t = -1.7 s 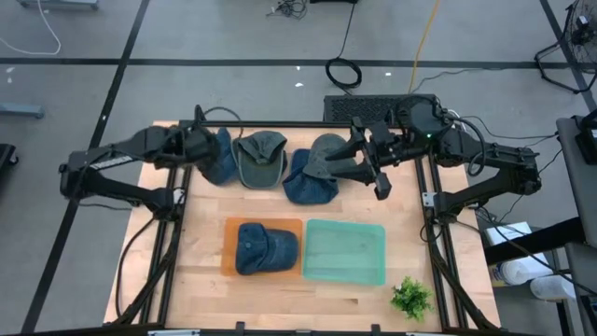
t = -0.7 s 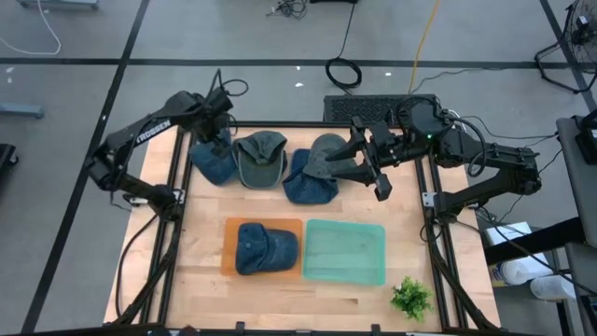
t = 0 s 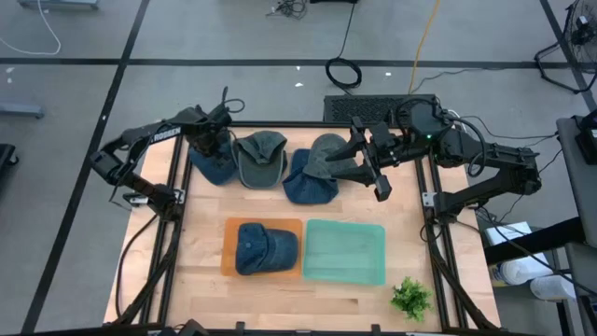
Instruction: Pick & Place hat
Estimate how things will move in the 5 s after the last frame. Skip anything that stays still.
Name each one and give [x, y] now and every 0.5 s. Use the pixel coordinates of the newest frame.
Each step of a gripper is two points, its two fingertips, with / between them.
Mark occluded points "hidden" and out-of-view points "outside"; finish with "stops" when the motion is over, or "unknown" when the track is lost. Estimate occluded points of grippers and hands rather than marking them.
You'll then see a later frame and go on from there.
blue denim cap: [214, 157] [214, 158] [214, 159] [214, 160] [212, 155] [204, 151] [202, 153] [207, 171] [219, 175] [236, 191] [248, 219]
robot's left gripper: [208, 158]/[220, 168] [211, 162]/[221, 170] [214, 165]/[217, 168] [215, 166]/[216, 166] [214, 163]/[214, 163] [204, 155]/[204, 155] [201, 156]/[201, 156] [208, 174]/[208, 174] [219, 176]/[219, 176] [236, 191]/[236, 191] [246, 217]/[246, 217]

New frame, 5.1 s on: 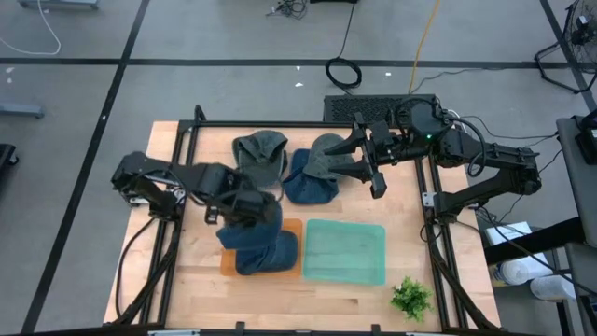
blue denim cap: [250, 225] [261, 244] [267, 247] [265, 251] [264, 250] stops
robot's left gripper: [250, 224]/[250, 224] [260, 242]/[260, 242] [268, 248]/[268, 248] [270, 257]/[270, 257] [268, 255]/[271, 255] [261, 254]/[279, 255] [260, 245]/[282, 248] [261, 229]/[280, 238] [249, 227]/[254, 247] [227, 203]/[226, 226] [233, 185]/[231, 208]

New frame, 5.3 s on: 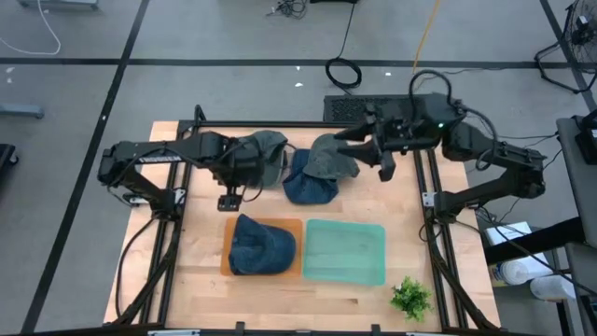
gray-green cap: [330, 158] [330, 158] [330, 158] [330, 158] [330, 158] [330, 158] [330, 158] [330, 158] [332, 159] [334, 165] [336, 171]
robot's left gripper: [238, 178]/[236, 200] [249, 165]/[249, 187] [259, 158]/[259, 180] [257, 159]/[257, 181] [256, 159]/[257, 181] [255, 159]/[255, 181] [255, 159]/[255, 181] [256, 164]/[256, 185] stops
robot's right gripper: [337, 148]/[334, 136] [348, 147]/[347, 133] [347, 163]/[344, 144] [331, 189]/[329, 171] [328, 203]/[324, 188] [326, 208]/[322, 194] [319, 205]/[314, 192] [321, 206]/[315, 194] [316, 201]/[315, 200] [316, 193]/[316, 193] [318, 193]/[318, 193]

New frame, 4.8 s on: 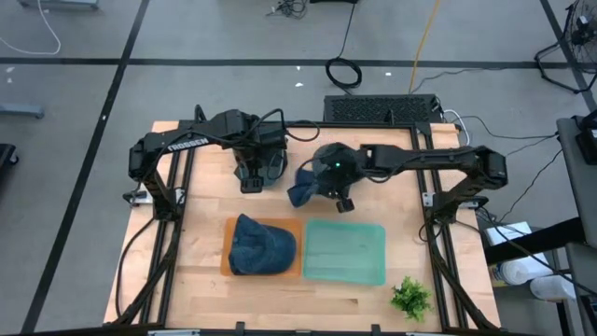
blue denim cap: [312, 184] [316, 189] [323, 189] [320, 179] [316, 179] [312, 185] [305, 195] [295, 207] [298, 218] stops
robot's left gripper: [256, 163]/[256, 185] [256, 164]/[256, 185] [256, 163]/[255, 184] [257, 158]/[254, 180] [265, 136]/[263, 161] [273, 141]/[268, 168] [283, 156]/[277, 185] [287, 178]/[279, 207] [295, 186]/[289, 216] [293, 196]/[290, 213] [292, 200]/[290, 211]
robot's right gripper: [318, 193]/[318, 193] [320, 196]/[320, 196] [324, 188]/[324, 188] [322, 173]/[322, 173] [325, 164]/[325, 164] [320, 173]/[320, 173] [306, 189]/[306, 189] [297, 202]/[297, 202] [297, 211]/[297, 211] stops

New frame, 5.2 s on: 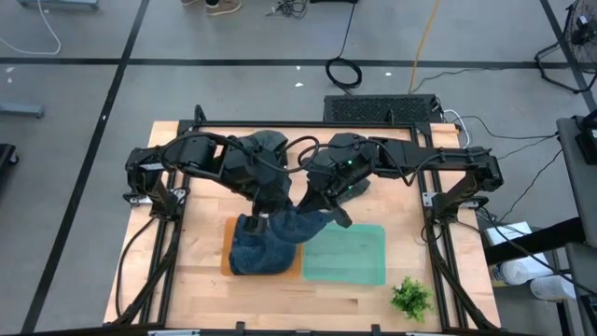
blue denim cap: [298, 216] [291, 216] [271, 207] [280, 158] [261, 147] [273, 173] [278, 205] [278, 215] [279, 225] [278, 233] [272, 240]
robot's left gripper: [291, 204]/[290, 209] [284, 206]/[284, 207] [260, 187]/[260, 188] [266, 140]/[267, 140] [265, 132]/[265, 132] [263, 161]/[263, 161] [272, 192]/[272, 192] [281, 210]/[281, 210] [284, 228]/[284, 229] [278, 233]/[278, 233] [274, 246]/[274, 246]
robot's right gripper: [297, 214]/[297, 214] [293, 209]/[292, 206] [295, 169]/[296, 152] [307, 138]/[313, 121] [335, 115]/[343, 98] [339, 113]/[348, 96] [339, 113]/[348, 96] [339, 113]/[348, 96] [339, 114]/[348, 96] [331, 125]/[339, 108] [327, 129]/[336, 112]

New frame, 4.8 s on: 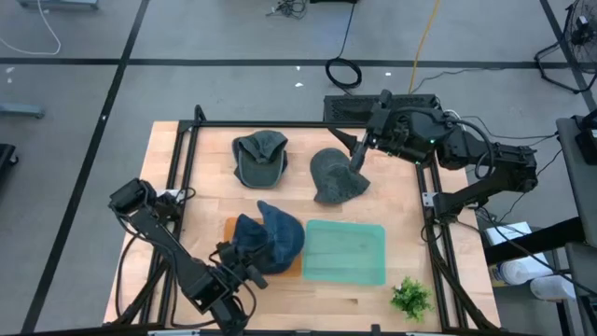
blue denim cap: [275, 235] [268, 247] stops
robot's left gripper: [274, 242]/[274, 242] [266, 253]/[266, 253] [248, 246]/[249, 246] [242, 244]/[253, 246] [235, 229]/[252, 230] [230, 191]/[245, 196] [215, 155]/[227, 164] [195, 124]/[212, 135] [206, 120]/[225, 132] [218, 132]/[237, 139] [224, 136]/[243, 142]

